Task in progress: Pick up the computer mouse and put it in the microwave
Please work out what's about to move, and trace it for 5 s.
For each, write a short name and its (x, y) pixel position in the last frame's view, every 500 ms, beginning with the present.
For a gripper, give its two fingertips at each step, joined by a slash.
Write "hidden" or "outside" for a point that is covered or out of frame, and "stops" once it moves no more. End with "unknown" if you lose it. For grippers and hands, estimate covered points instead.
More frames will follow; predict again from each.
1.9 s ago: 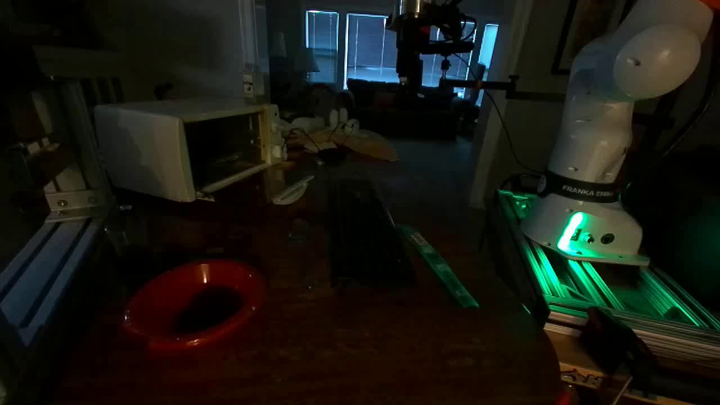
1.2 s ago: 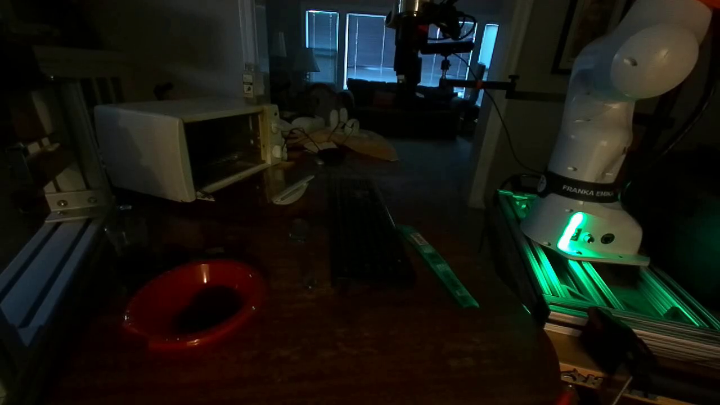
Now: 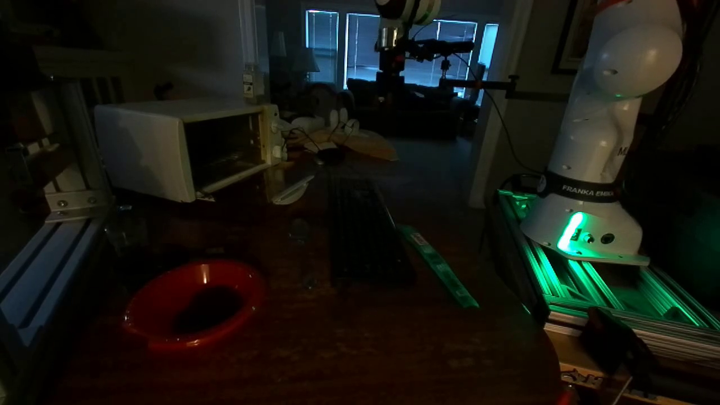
gripper: (396, 110)/(384, 111) (393, 124)/(382, 127) (390, 138)/(378, 141) (389, 142)/(376, 145) (388, 144)/(375, 148) (388, 149)/(376, 153) (386, 152)/(377, 155) stops

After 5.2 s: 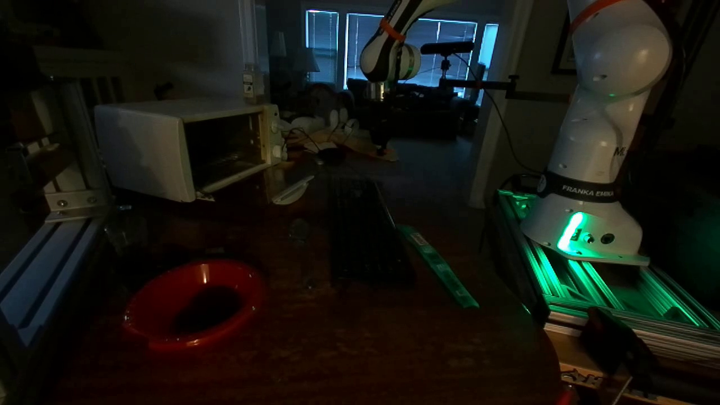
black computer mouse: (331, 155) (331, 155) (331, 153) (332, 150) (330, 145) (328, 140) (330, 138) (333, 137) stops
orange-handled spatula: (351, 171) (351, 171) (353, 165) (356, 159) (354, 154) (352, 149) (356, 146) (361, 143) (366, 141) stops
gripper: (384, 154)/(381, 155) (383, 156)/(381, 157) (380, 159)/(378, 161) (378, 159)/(376, 161) (376, 158)/(374, 160) (375, 151)/(373, 153) (379, 148)/(377, 149) (386, 143)/(384, 145) (391, 141)/(390, 143) (397, 139)/(397, 142) (402, 137)/(402, 140)

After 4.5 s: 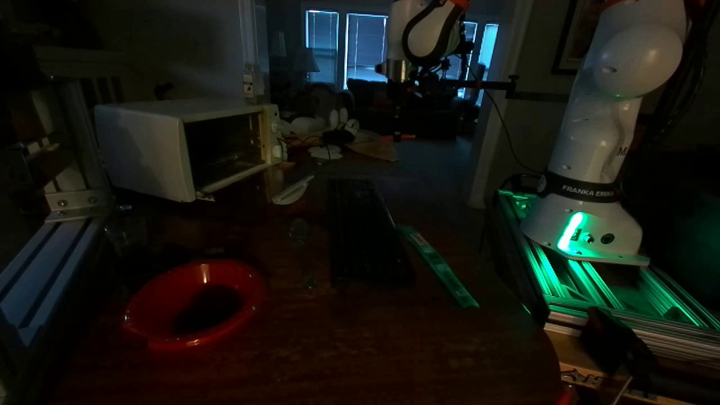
black computer mouse: (338, 138) (338, 140) (338, 141) (332, 143) (326, 143) (318, 140) (307, 136) (296, 134) (280, 135) (264, 136) (250, 139)
orange-handled spatula: (370, 141) (371, 140) (372, 139) (369, 140) (364, 140) (357, 137) (347, 132) (335, 131) (319, 132) (303, 134) (289, 136)
gripper: (398, 139)/(397, 142) (402, 137)/(402, 140) (402, 136)/(402, 138) (399, 137)/(399, 140) (394, 136)/(395, 139) (387, 131)/(389, 134) (378, 127)/(379, 131) (366, 125)/(368, 128) (353, 124)/(354, 127) (334, 125)/(335, 129) (321, 127)/(322, 130)

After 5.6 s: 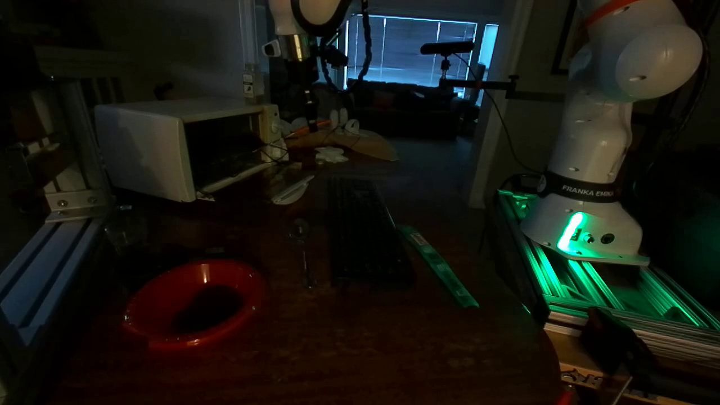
orange-handled spatula: (280, 138) (278, 138) (277, 134) (275, 128) (274, 128) (283, 134) (315, 142) (338, 139) (357, 133) (357, 140) (352, 153)
gripper: (313, 129)/(314, 131) (312, 127)/(313, 129) (313, 119)/(315, 120) (309, 112)/(310, 113) (307, 114)/(308, 113) (317, 124)/(317, 124) (350, 134)/(351, 134) (370, 129)/(370, 129) (389, 128)/(387, 127) (385, 139)/(383, 138) (378, 158)/(375, 158)

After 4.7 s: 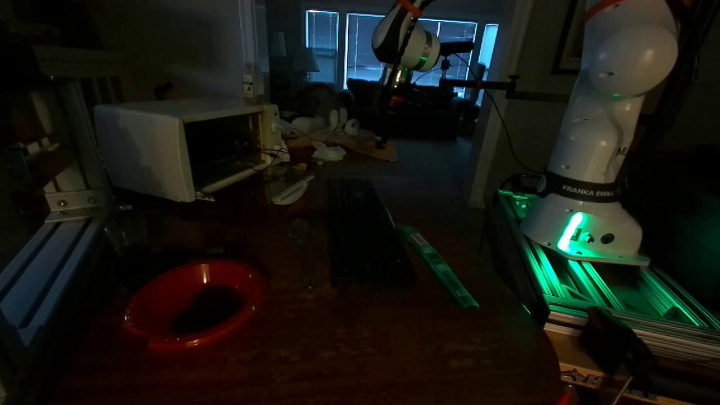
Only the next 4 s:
orange-handled spatula: (354, 146) (350, 159) (348, 165) stops
gripper: (382, 149)/(379, 149) (375, 162)/(372, 163) (373, 167)/(370, 168) (372, 166)/(365, 168) (368, 154)/(359, 158) (358, 131)/(354, 134) (346, 102)/(349, 107) (344, 93)/(349, 99) (344, 94)/(349, 100)

